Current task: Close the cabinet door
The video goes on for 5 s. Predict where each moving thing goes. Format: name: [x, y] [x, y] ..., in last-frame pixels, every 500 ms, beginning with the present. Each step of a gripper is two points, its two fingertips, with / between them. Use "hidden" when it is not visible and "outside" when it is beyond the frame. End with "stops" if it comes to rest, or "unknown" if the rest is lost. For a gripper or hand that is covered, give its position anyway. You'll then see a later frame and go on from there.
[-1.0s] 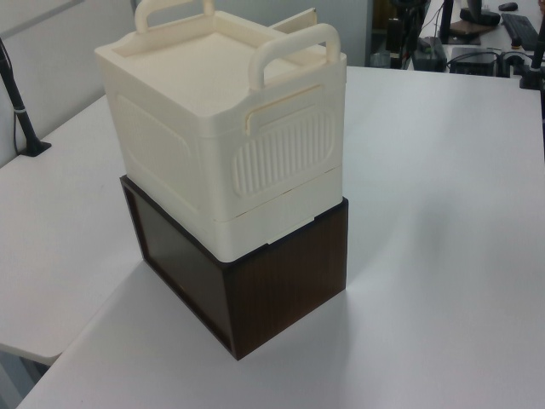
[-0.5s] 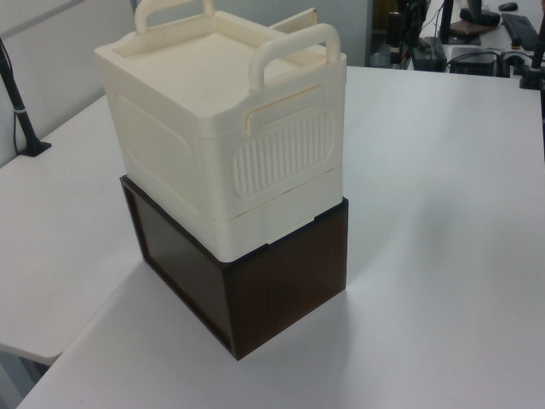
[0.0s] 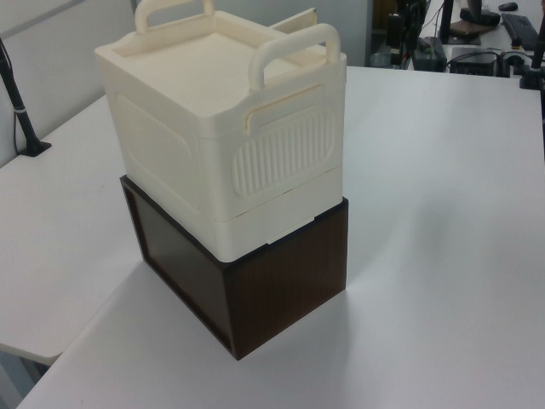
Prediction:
cream cabinet door: [293, 55] [293, 55] [293, 55] [293, 55] [293, 55] [299, 59] [310, 65] [317, 80] hidden hidden hidden
gripper: [410, 50]/[396, 65] [403, 62]/[402, 63] [390, 55]/[390, 56] outside outside outside [318, 30]/[318, 30] [329, 48]/[329, 48] [325, 82]/[325, 82] [316, 90]/[316, 90] [315, 91]/[315, 91]

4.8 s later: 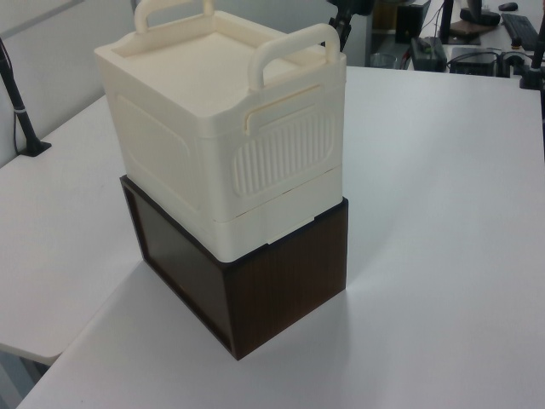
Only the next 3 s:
gripper: [315, 89]/[315, 89] [318, 90]/[318, 90] [319, 95]/[319, 95] [318, 97]/[318, 97] [317, 94]/[317, 94] [344, 99]/[344, 99] [384, 70]/[383, 70]

